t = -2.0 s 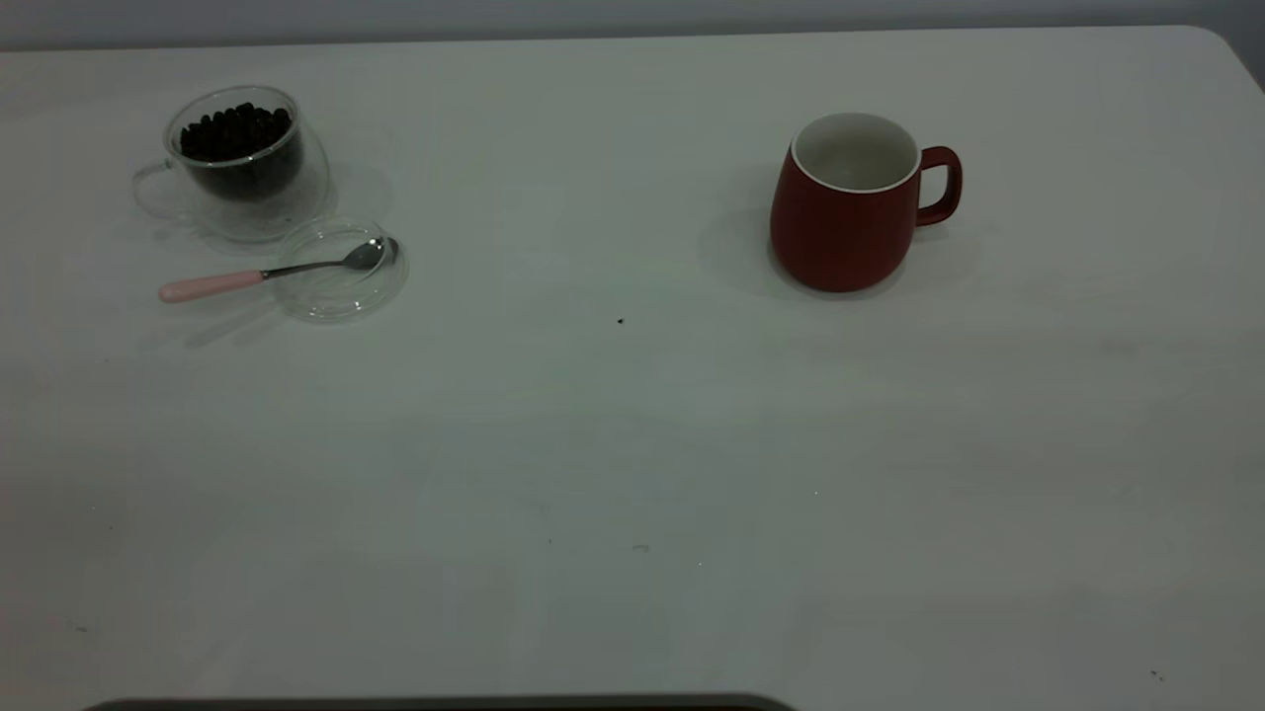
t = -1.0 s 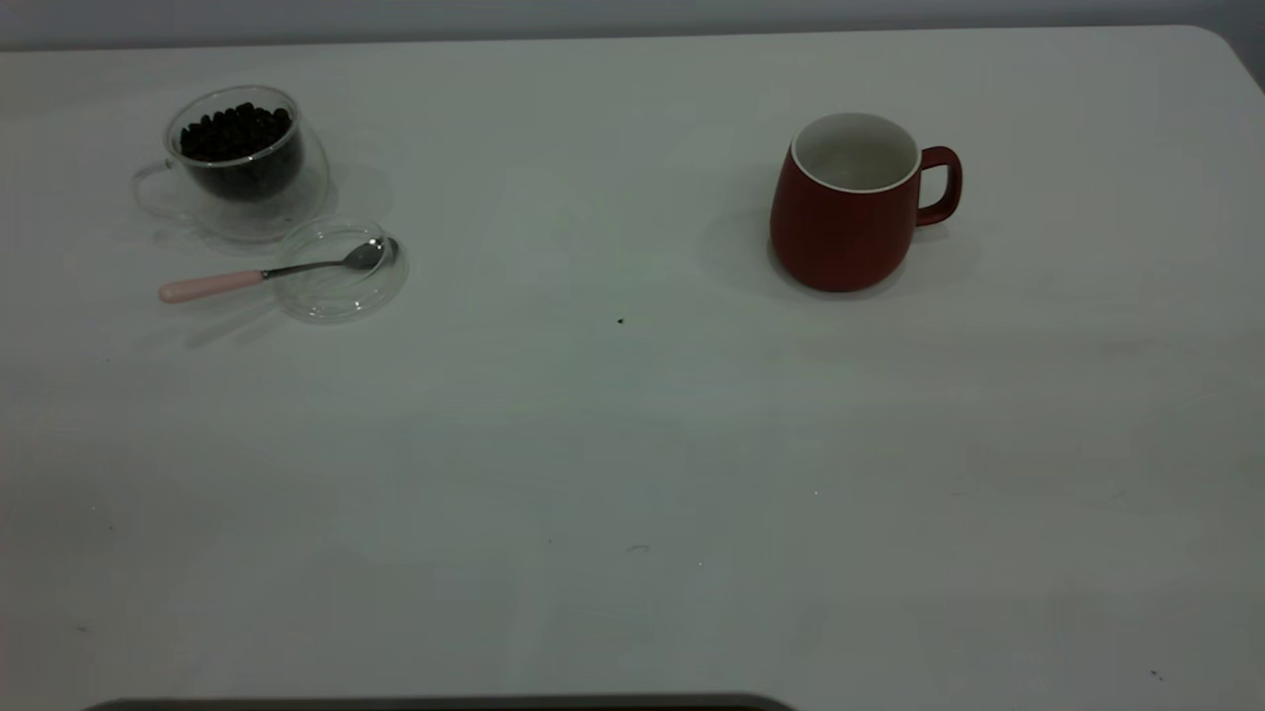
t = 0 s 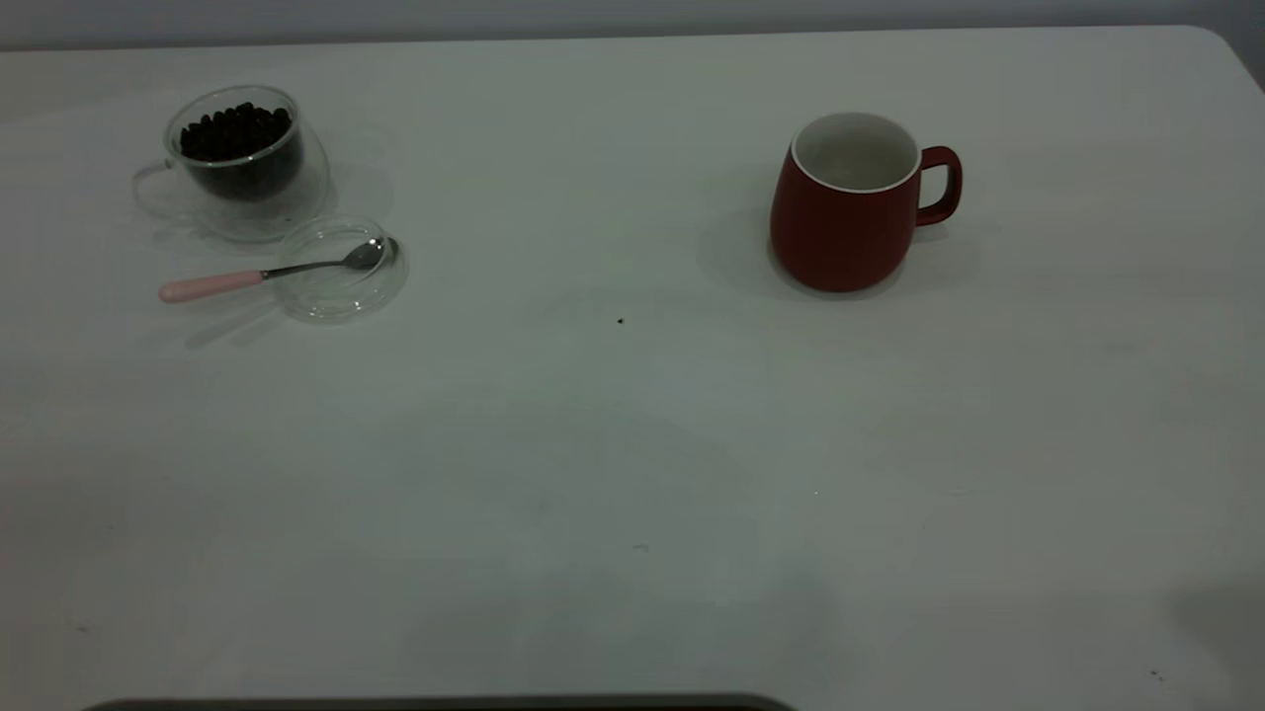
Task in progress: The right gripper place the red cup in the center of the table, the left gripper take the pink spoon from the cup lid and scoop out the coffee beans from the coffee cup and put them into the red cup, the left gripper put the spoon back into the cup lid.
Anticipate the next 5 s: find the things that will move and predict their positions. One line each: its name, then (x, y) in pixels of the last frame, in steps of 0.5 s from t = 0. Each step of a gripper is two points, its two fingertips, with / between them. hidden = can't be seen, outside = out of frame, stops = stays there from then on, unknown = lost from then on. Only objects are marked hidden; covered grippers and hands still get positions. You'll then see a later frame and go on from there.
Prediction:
red cup: (854, 201) (854, 201) (854, 201) (854, 201) (799, 207) (663, 222) (601, 230) stops
robot's right gripper: outside outside (1149, 162)/(1177, 98) (1024, 201)/(1024, 136) (912, 228)/(903, 160) (730, 255)/(742, 186) (678, 135)/(718, 77) outside outside outside outside

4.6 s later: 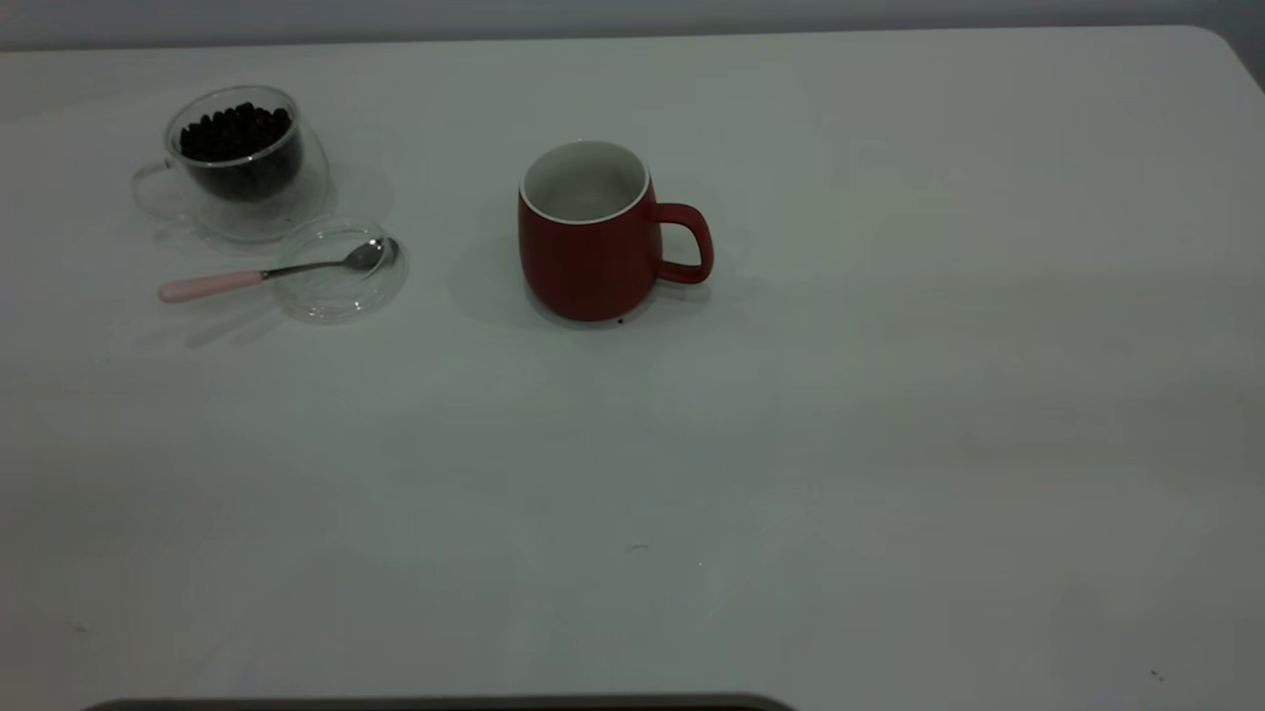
robot's left gripper: outside outside outside outside outside outside outside outside (10, 190)/(60, 102) (115, 315)/(156, 243) (202, 302)/(228, 232)

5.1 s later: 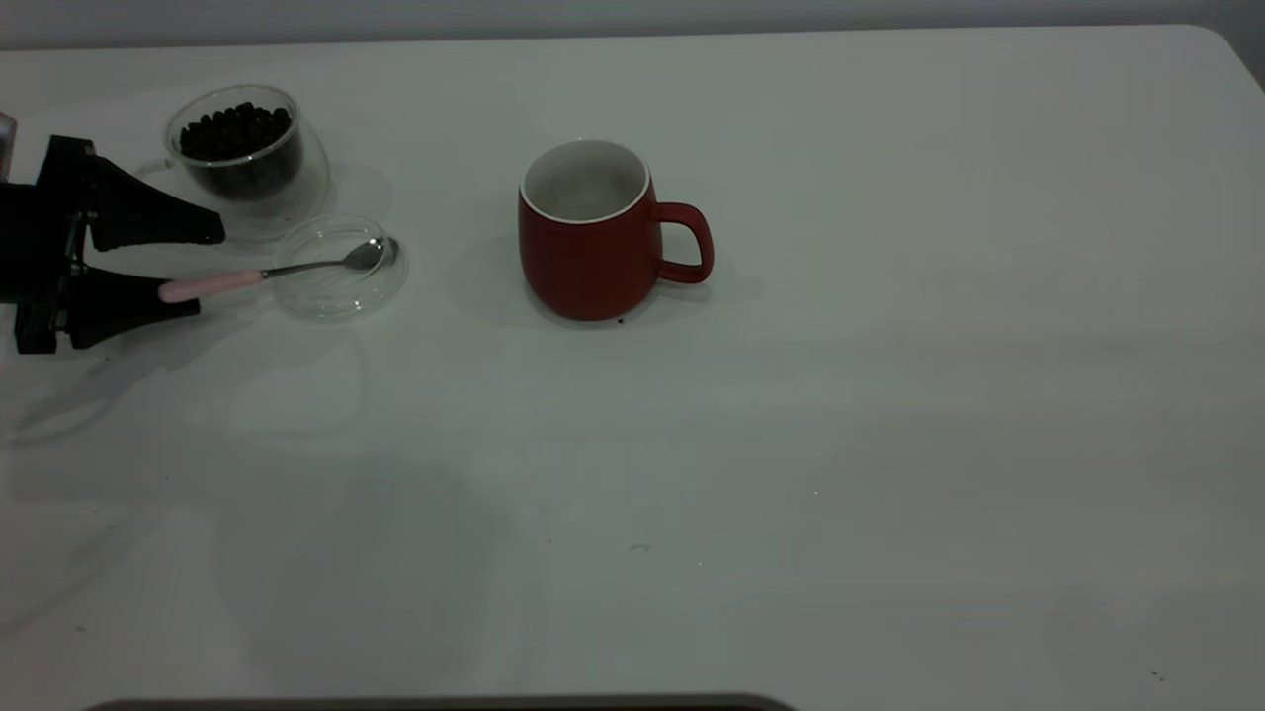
pink-handled spoon: (275, 273) (277, 274) (279, 276) (282, 277) (285, 278) (287, 278) (287, 278) (288, 278) (290, 277) (303, 264) (301, 258)
clear glass cup lid: (336, 269) (338, 268) (339, 267) (340, 267) (340, 267) (340, 267) (340, 267) (342, 265) (342, 265) (356, 255) (360, 253)
robot's left gripper: (203, 302)/(228, 232) (225, 294)/(245, 232) (219, 304)/(240, 247) (229, 312)/(249, 251) (233, 324)/(255, 262) (249, 325)/(270, 262) (243, 300)/(262, 240) (232, 313)/(251, 250) (232, 351)/(255, 268) (289, 329)/(315, 249) (244, 310)/(265, 232)

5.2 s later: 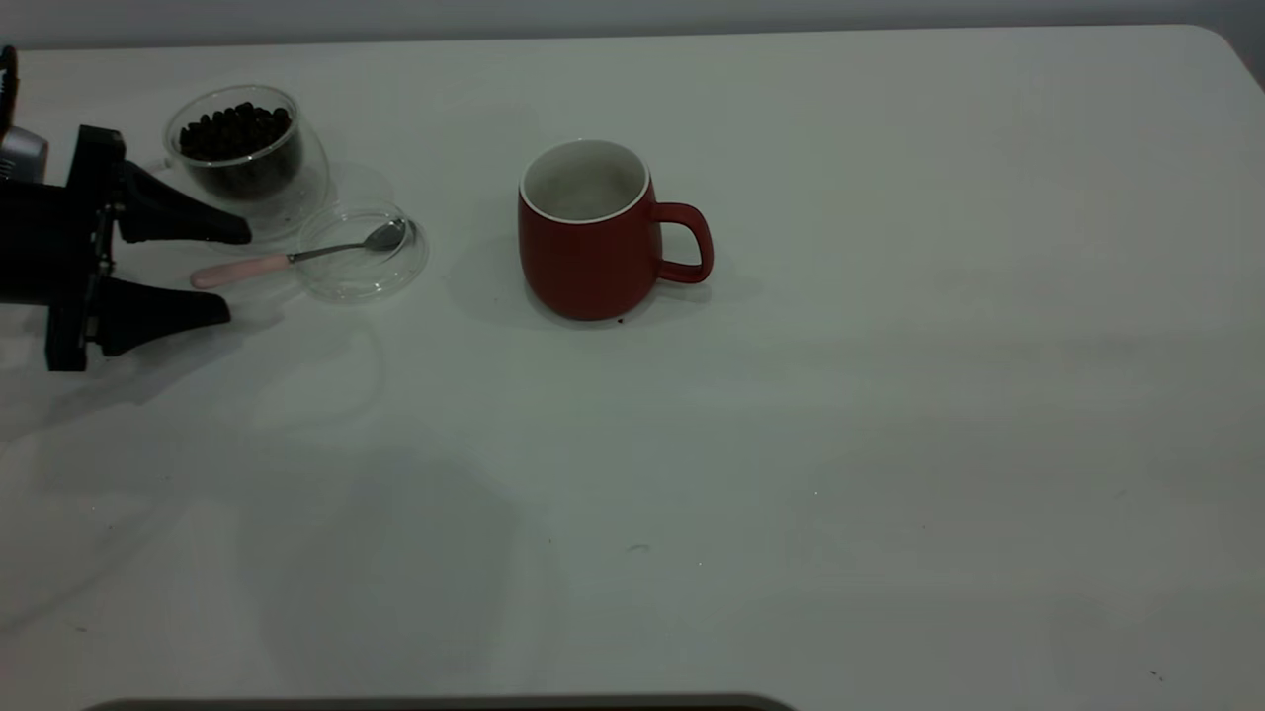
pink-handled spoon: (298, 257) (298, 257) (298, 257) (298, 257) (275, 240) (232, 211) (190, 182) (105, 82) (117, 106) (144, 138) (122, 143)
robot's left gripper: (232, 313)/(253, 236) (154, 310)/(177, 239) (210, 305)/(234, 234) (254, 313)/(273, 244) (260, 297)/(274, 233) (263, 259)/(266, 246) (118, 201)/(118, 188) (6, 42)/(11, 34) (45, 109)/(52, 103) (87, 150)/(92, 142) (53, 149)/(58, 138)

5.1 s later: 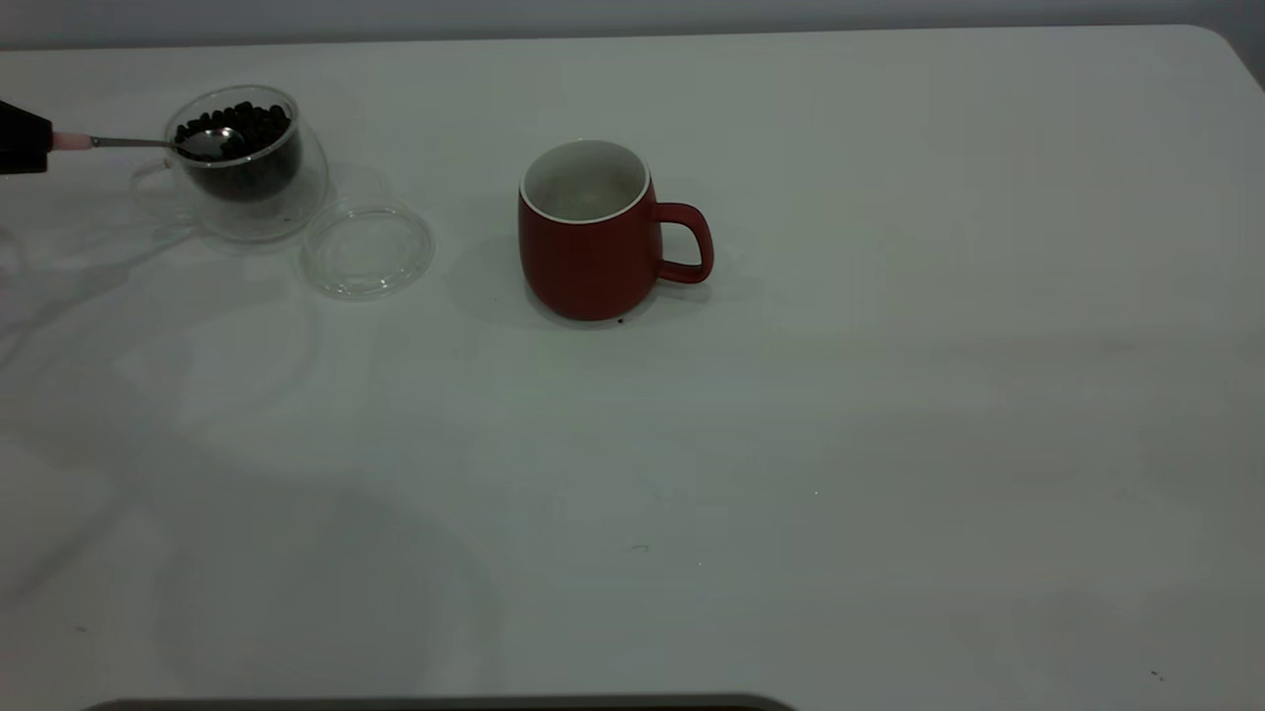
pink-handled spoon: (113, 142) (139, 150) (142, 140) (152, 153) (137, 156) (128, 150) (137, 120) (232, 86) (381, 94) (456, 129) (488, 127)
robot's left gripper: (47, 153)/(51, 141) (81, 169)/(82, 155) (83, 160)/(83, 145) (90, 170)/(90, 155) (85, 180)/(84, 165) (71, 173)/(69, 157) (71, 138)/(70, 123) (185, 101)/(185, 86) (347, 105)/(349, 90) (403, 139)/(406, 127) (436, 134)/(440, 133)

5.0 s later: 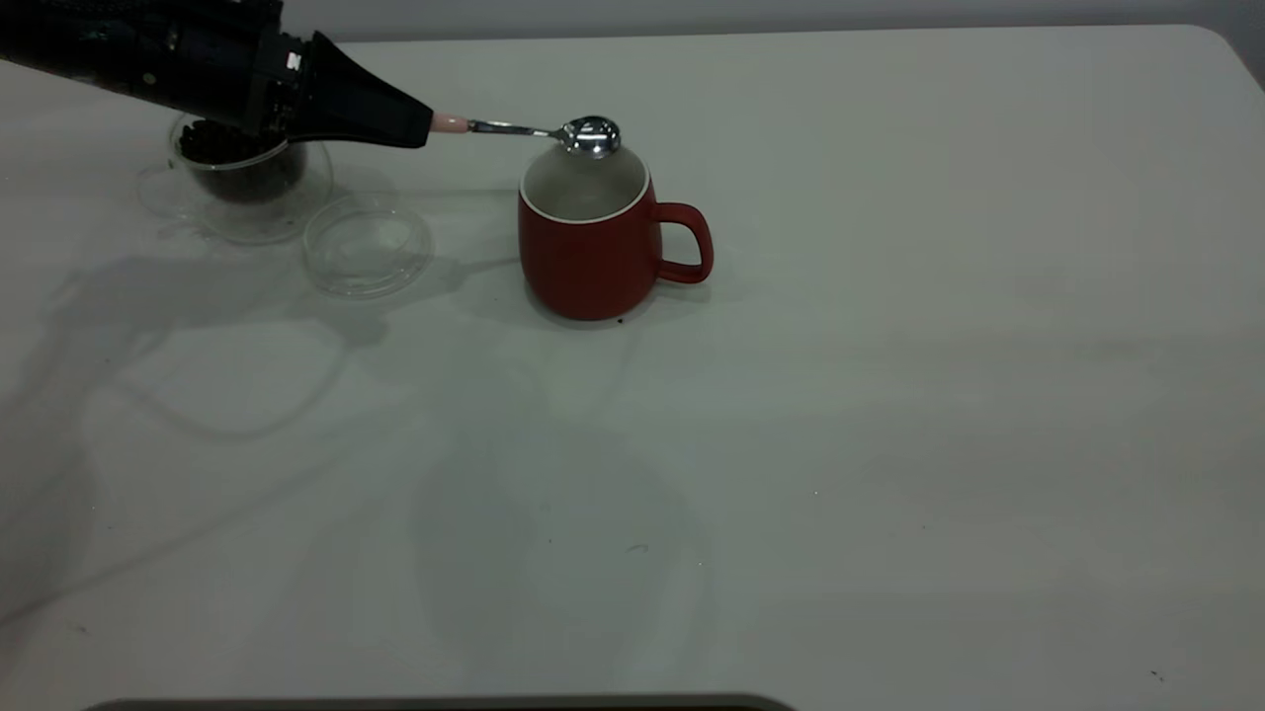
pink-handled spoon: (490, 126) (409, 48) (367, 116) (325, 185) (283, 253) (299, 257) (316, 261) (321, 257) (314, 252) stops
robot's left gripper: (438, 131)/(441, 129) (330, 49)/(334, 39) (122, 151)/(126, 138) (169, 272)/(172, 258) (240, 283)/(243, 271) (270, 284)/(274, 272) (283, 294)/(286, 281) (286, 303)/(293, 261) (232, 291)/(231, 224) (201, 292)/(197, 224) (125, 276)/(122, 204)

